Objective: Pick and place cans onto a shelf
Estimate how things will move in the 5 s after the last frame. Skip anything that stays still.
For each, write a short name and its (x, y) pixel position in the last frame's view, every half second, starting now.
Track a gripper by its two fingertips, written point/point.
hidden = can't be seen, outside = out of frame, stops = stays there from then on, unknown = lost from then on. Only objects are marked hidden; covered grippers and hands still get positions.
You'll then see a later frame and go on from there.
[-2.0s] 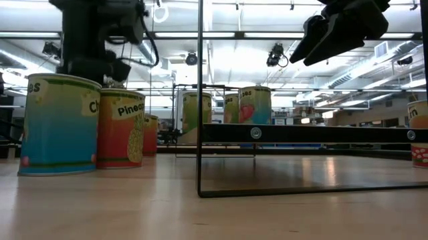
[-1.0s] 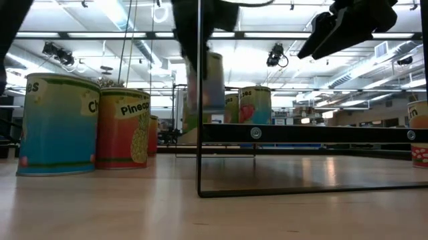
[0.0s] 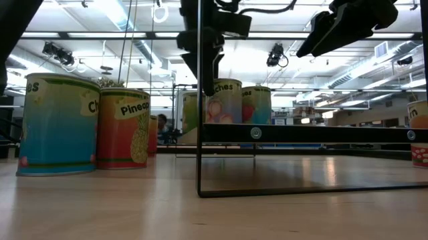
purple peaches can: (223, 106) (223, 106) (221, 106) (214, 107) stops
robot's left gripper: (216, 91)/(212, 97) (227, 74)/(225, 80) (240, 75)/(247, 86) (210, 81)/(210, 96) (221, 71)/(225, 82) (223, 83)/(230, 96) (193, 75)/(188, 88) (193, 74)/(188, 92) (194, 82)/(188, 103) (179, 78)/(175, 97) (185, 83)/(180, 107)
robot's right gripper: (311, 55)/(297, 55) (310, 54)/(297, 54) (310, 52)/(296, 53) (309, 52)/(296, 53) (307, 49)/(294, 51) (310, 47)/(295, 49) (310, 47)/(295, 49) (310, 47)/(295, 49) (310, 47)/(295, 49) (309, 45)/(294, 48) (307, 43)/(293, 46)

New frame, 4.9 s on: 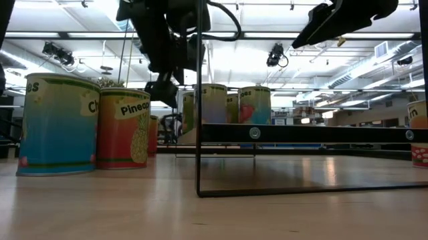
green pears can: hidden hidden hidden hidden hidden hidden hidden hidden (186, 54) (214, 79) (222, 92)
robot's left gripper: (183, 84)/(177, 108) (193, 80)/(192, 103) (186, 73)/(184, 96) (131, 78)/(139, 80) (85, 126)/(96, 130) (115, 128)/(133, 130) (115, 129)/(129, 131) (133, 91)/(143, 84) (176, 57)/(189, 38) (205, 89)/(216, 79) (215, 93)/(224, 88)
robot's right gripper: (307, 43)/(293, 46) (306, 42)/(292, 45) (309, 45)/(294, 47) (317, 57)/(302, 58) (313, 52)/(299, 54) stops

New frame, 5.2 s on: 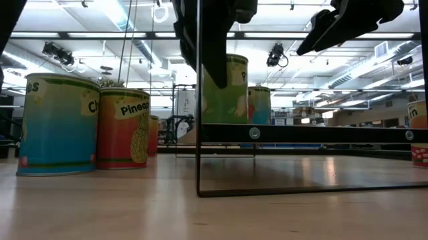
green pears can: (225, 91) (225, 92) (225, 94) (226, 95) (226, 95) (222, 97) (214, 100) (211, 101) stops
robot's left gripper: (216, 93)/(225, 89) (217, 93)/(226, 89) (218, 92)/(227, 89) (215, 86)/(224, 82) (226, 49)/(239, 39) (241, 63)/(256, 65) (220, 59)/(228, 74) (205, 57)/(203, 71) (149, 36)/(139, 36) (113, 79)/(112, 65) (87, 80)/(83, 55)
robot's right gripper: (313, 50)/(298, 53) (350, 59)/(322, 68) (391, 82)/(362, 92) (395, 81)/(363, 92) (389, 80)/(359, 91) (386, 78)/(356, 89) (385, 77)/(356, 89) (385, 76)/(355, 88) (382, 73)/(352, 86) stops

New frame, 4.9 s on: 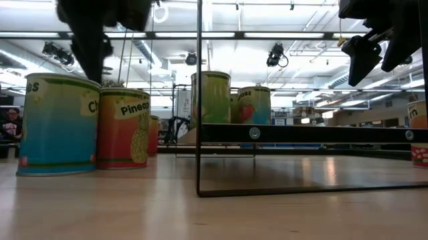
blue cherries can: (59, 125) (59, 125) (64, 125) (72, 123) (88, 104) (175, 24) (223, 34) (243, 52) (256, 72) (268, 93) (265, 94)
robot's left gripper: (99, 88)/(98, 66) (20, 70)/(2, 44) (37, 119)/(11, 114) (72, 125)/(62, 117) (60, 109)/(44, 88) (161, 32)/outside (208, 46)/(218, 16) (245, 67)/(256, 49) (256, 83)/(269, 74) (256, 96)/(267, 90) (253, 97)/(264, 92)
robot's right gripper: (382, 71)/(350, 84) (379, 69)/(348, 83) (379, 68)/(347, 82) (375, 69)/(345, 82) (375, 68)/(345, 82) (375, 68)/(345, 82) (373, 60)/(342, 75) (374, 57)/(342, 70) (372, 45)/(342, 60) (369, 42)/(339, 58) (369, 42)/(339, 57)

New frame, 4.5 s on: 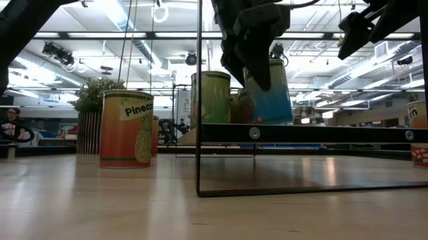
blue cherries can: (268, 93) (265, 94) (263, 96) (261, 98) (259, 101) stops
blue tomatoes can: (255, 108) (255, 108) (255, 108) hidden hidden hidden hidden hidden hidden (246, 108) (241, 108)
robot's left gripper: (256, 96)/(267, 90) (253, 97)/(264, 92) (251, 98)/(262, 93) (250, 98)/(260, 93) (249, 98)/(261, 94) (247, 75)/(256, 70) (223, 63)/(219, 59) (219, 39)/(222, 42) (190, 46)/(193, 59) (168, 59)/(175, 68) (136, 88)/(145, 96)
robot's right gripper: (369, 42)/(339, 58) (369, 42)/(339, 57) (369, 41)/(339, 57) (368, 41)/(339, 57) (368, 41)/(339, 57) (367, 38)/(337, 55) (349, 43)/(326, 53) (298, 64)/(291, 61) (274, 87)/(278, 84) (263, 94)/(267, 90) (277, 66)/(279, 69)

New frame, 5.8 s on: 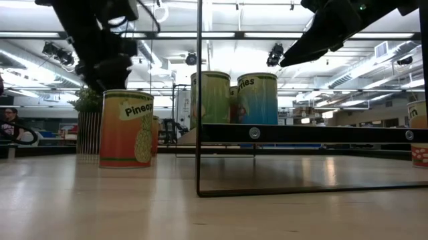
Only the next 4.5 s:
red and yellow can: (145, 135) (145, 135) (145, 135) (147, 132) (151, 108) (157, 49) (203, 5) (223, 34) (223, 75) (223, 85)
robot's left gripper: (115, 105)/(130, 108) (109, 130)/(123, 130) (132, 126)/(146, 124) (143, 133)/(155, 133) (147, 123)/(156, 120) (161, 59)/(164, 36) (200, 15)/outside (224, 40)/(230, 10) (225, 79)/(235, 63) (224, 88)/(231, 72)
robot's right gripper: (284, 57)/(281, 64) (284, 58)/(281, 64) (284, 58)/(280, 63) (283, 57)/(279, 62) (284, 57)/(279, 62) (284, 59)/(280, 63) (284, 60)/(281, 63) (291, 53)/(287, 58) stops

